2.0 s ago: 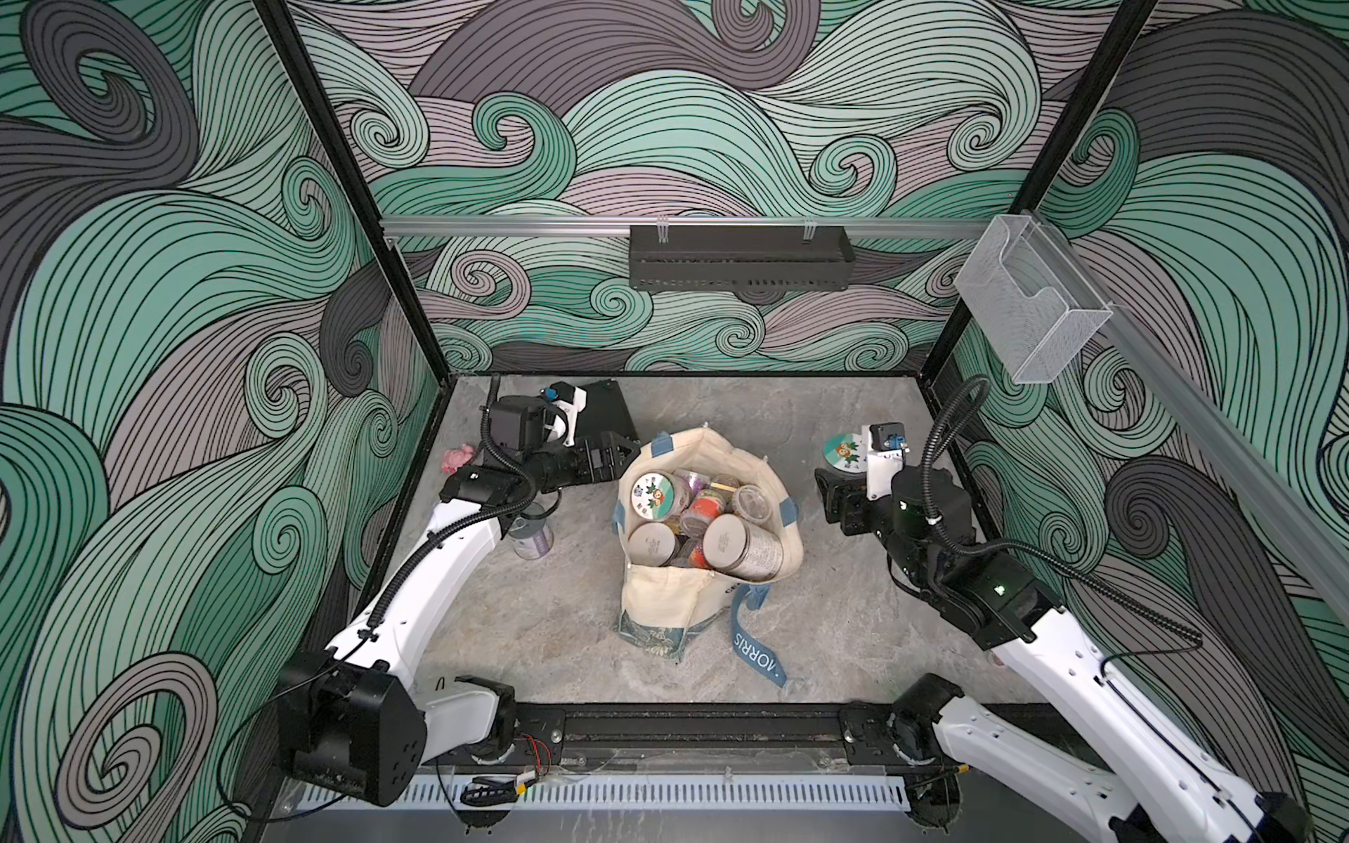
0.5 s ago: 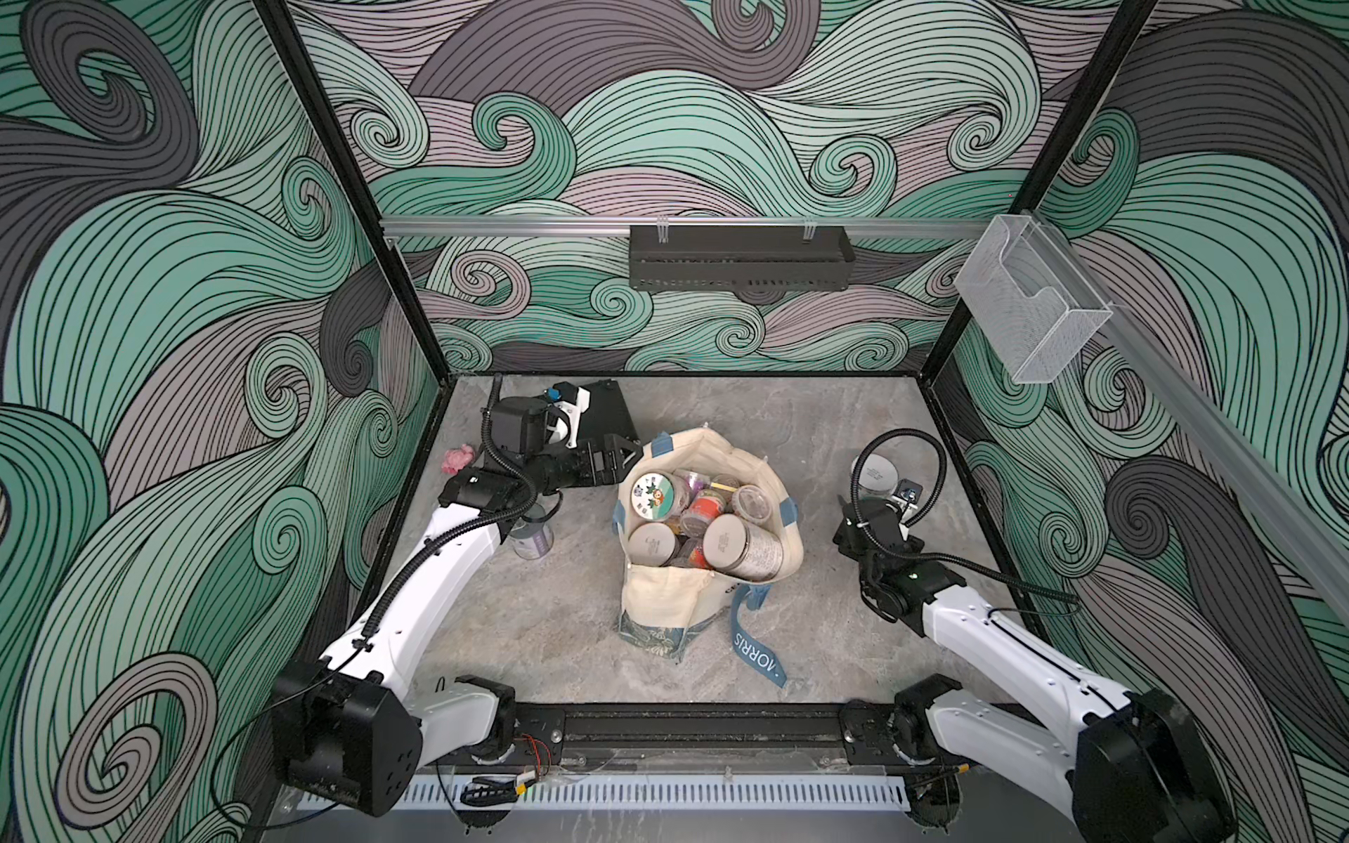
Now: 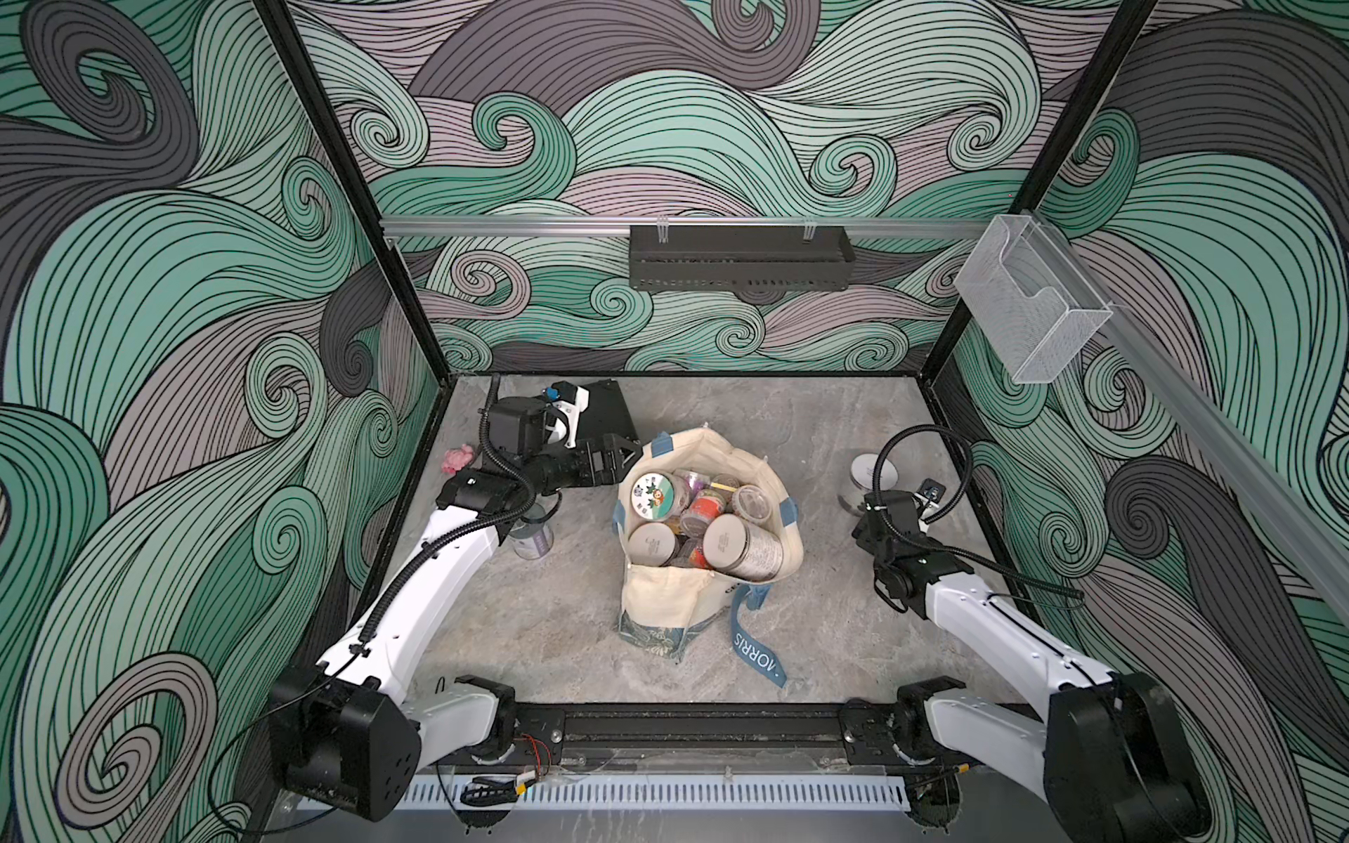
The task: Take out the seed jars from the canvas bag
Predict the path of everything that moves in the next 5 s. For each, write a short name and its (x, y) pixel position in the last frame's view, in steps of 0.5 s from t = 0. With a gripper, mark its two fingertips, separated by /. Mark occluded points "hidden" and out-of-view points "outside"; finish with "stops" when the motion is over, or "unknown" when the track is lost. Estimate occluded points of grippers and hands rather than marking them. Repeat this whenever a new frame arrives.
robot's right gripper: (874, 517)/(914, 540) (864, 498)/(902, 520) (862, 490)/(899, 513) (859, 499)/(906, 530) (881, 505)/(932, 540) (867, 473)/(917, 503) (772, 467)/(821, 472) (687, 507)/(738, 488) (652, 506)/(704, 483) (662, 493)/(717, 478) (707, 486)/(762, 479)

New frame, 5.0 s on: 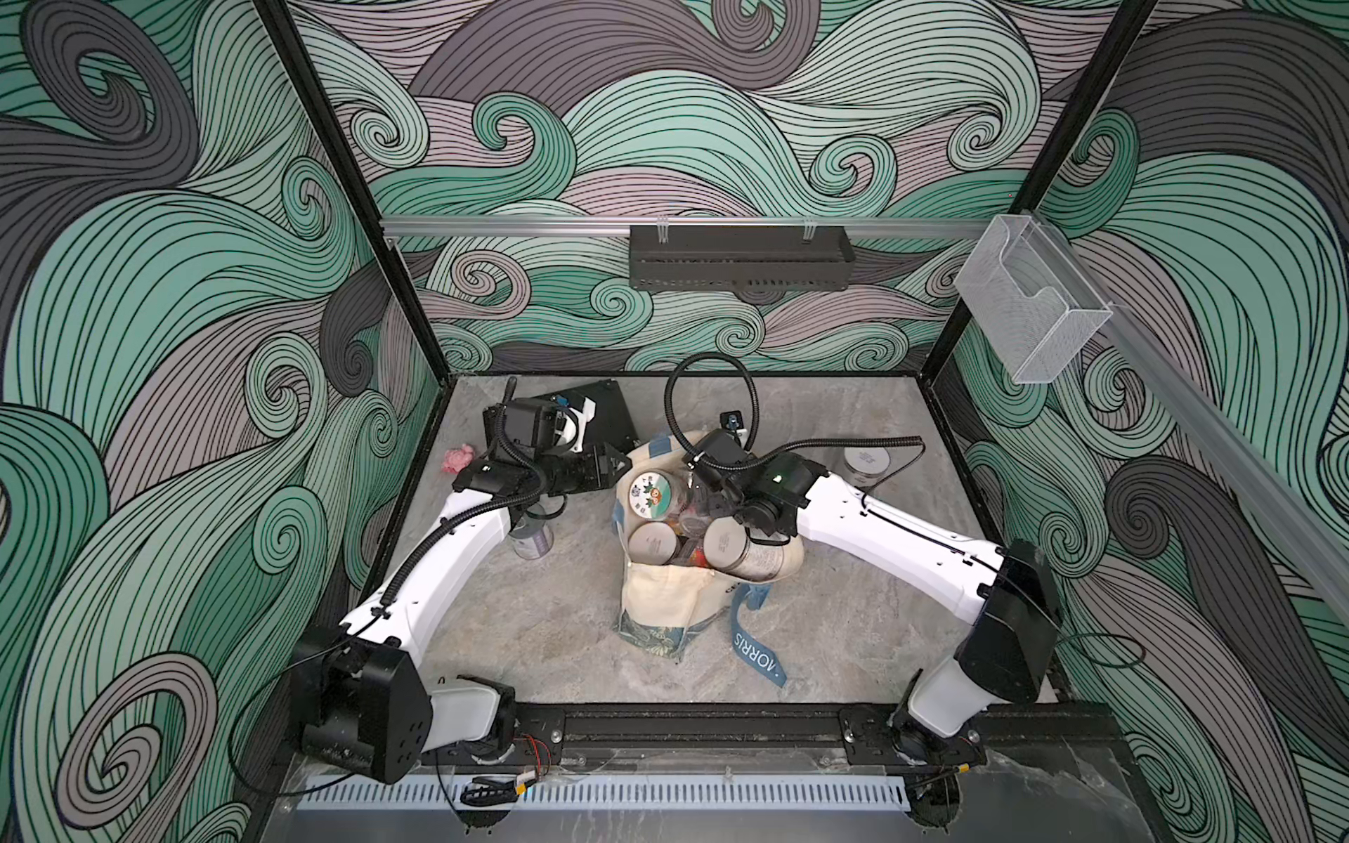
robot's right gripper: (707, 486)/(762, 479) (676, 481)/(728, 475) (669, 494)/(708, 492) (715, 496)/(754, 497) (696, 483)/(743, 483) (653, 468)/(710, 474) (675, 472)/(730, 486) (673, 470)/(724, 491) (651, 465)/(701, 486) (638, 479)/(689, 498) (634, 484)/(684, 506)

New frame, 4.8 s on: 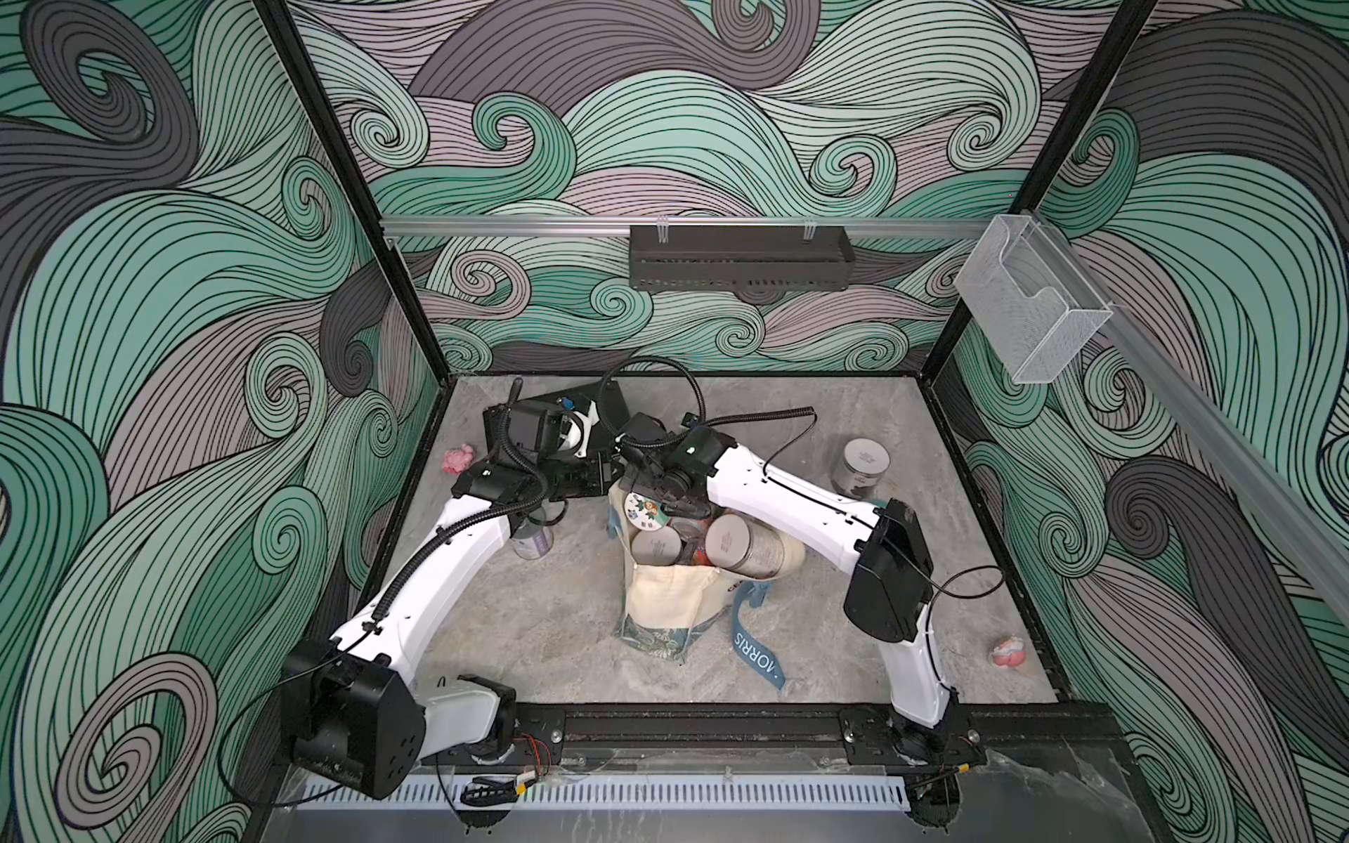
red seed jar with picture lid: (649, 510) (649, 513) (652, 514) (670, 511) (702, 501) (775, 500) (843, 519) (849, 541) (854, 562) (861, 578) (862, 580)
robot's right gripper: (637, 480)/(688, 500) (626, 491)/(675, 515) (638, 490)/(677, 510) (654, 487)/(695, 505) (683, 473)/(726, 493) (759, 462)/(800, 488) (858, 511)/(897, 546) (860, 560)/(893, 601) (850, 559)/(875, 602) (858, 547)/(886, 601) (880, 507)/(917, 560)

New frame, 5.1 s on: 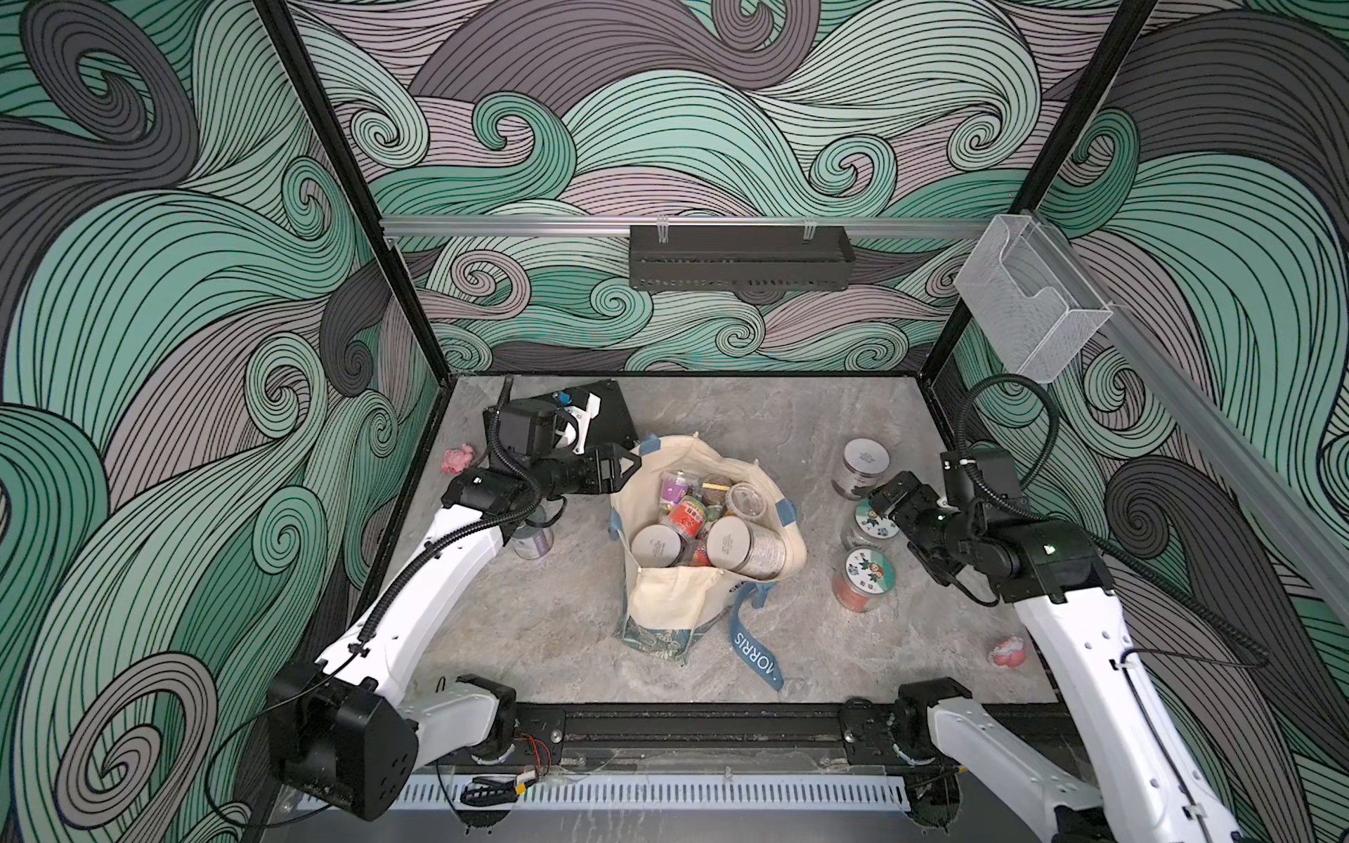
robot's right gripper: (871, 497)/(913, 546) (764, 498)/(828, 514) (719, 503)/(783, 507) (717, 521)/(776, 520) (727, 540)/(784, 541) (745, 538)/(803, 544) (727, 508)/(787, 517) (725, 516)/(783, 524) (716, 527)/(773, 532) (729, 499)/(787, 509) (728, 518)/(784, 525)

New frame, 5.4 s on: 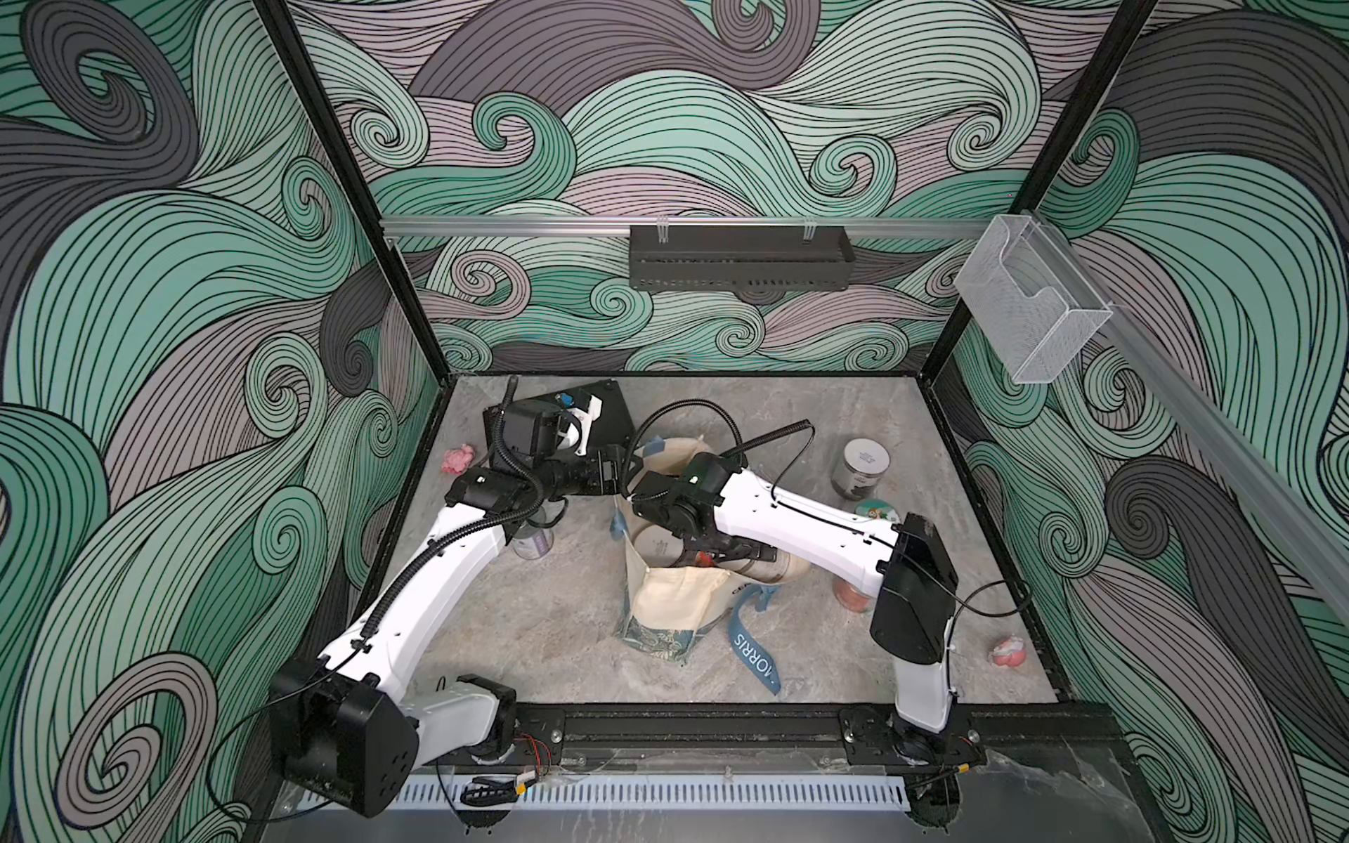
clear seed jar with grey lid: (750, 552) (750, 552) (750, 554) (746, 550) hidden hidden (739, 532) (779, 494) (863, 493) (933, 535) (935, 552)
robot's right gripper: (717, 535)/(772, 542) (726, 529)/(776, 538) (729, 515)/(779, 523) (724, 500)/(784, 509) (716, 521)/(774, 527) (718, 546)/(769, 551) (717, 518)/(770, 528) (759, 473)/(812, 494) (864, 456)/(914, 490) (929, 505)/(969, 549) (928, 530)/(960, 576)

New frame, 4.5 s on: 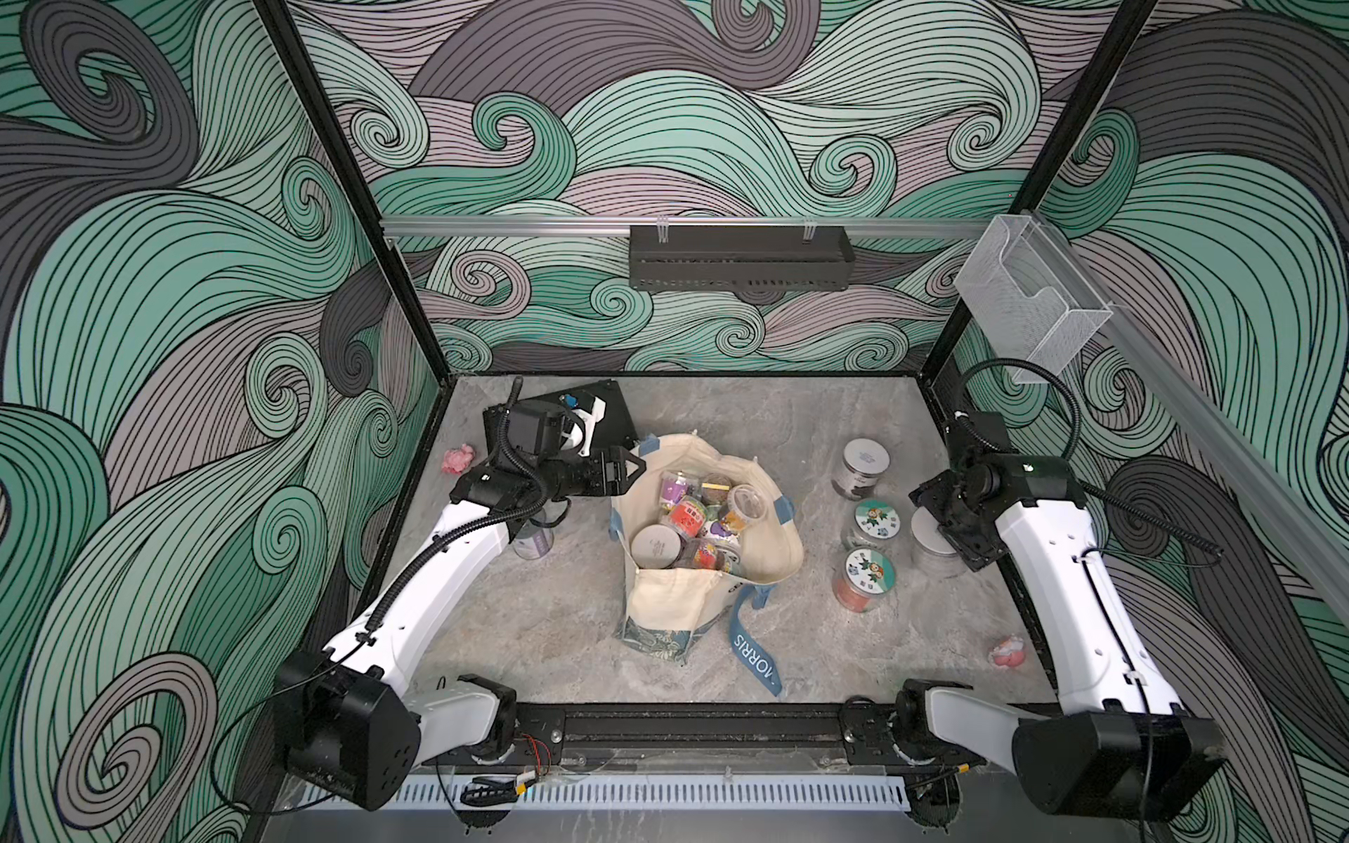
canvas bag with blue straps: (704, 542) (704, 542) (704, 542) (704, 542) (704, 542) (702, 541) (699, 538) (680, 512) stops
robot's left gripper: (612, 467)/(644, 467) (612, 467)/(644, 467) (615, 469)/(648, 469) (615, 469)/(649, 471) (577, 490)/(617, 489) (587, 521)/(622, 517) (615, 508)/(618, 507) (626, 451)/(629, 452) (626, 465)/(629, 466) stops
robot's right gripper: (929, 508)/(968, 552) (928, 531)/(959, 577) (927, 524)/(965, 577) (921, 502)/(961, 554) (805, 478)/(834, 492) (769, 512)/(795, 514) (778, 528)/(782, 528) (755, 558)/(756, 559) (763, 540)/(789, 540) (720, 543)/(750, 527) (715, 549)/(754, 520)

